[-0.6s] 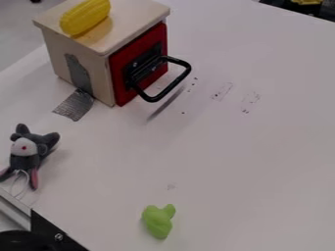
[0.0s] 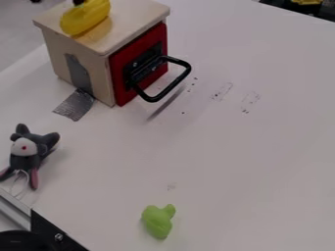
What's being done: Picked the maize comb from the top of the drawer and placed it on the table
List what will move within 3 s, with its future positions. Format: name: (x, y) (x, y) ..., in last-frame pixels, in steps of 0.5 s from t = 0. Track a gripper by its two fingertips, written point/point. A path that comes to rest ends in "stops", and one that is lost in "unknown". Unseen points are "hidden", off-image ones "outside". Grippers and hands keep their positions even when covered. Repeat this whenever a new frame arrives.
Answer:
yellow toy corn cob: (85, 16) (86, 14) (103, 11) (146, 6) (188, 1) (211, 21) (212, 40)
black robot gripper: (76, 5)/(105, 0) (72, 20)/(97, 21) (86, 27)/(108, 32) (129, 22)/(148, 28) (172, 17)/(189, 24) (189, 37)/(206, 44) (191, 46)/(215, 58)

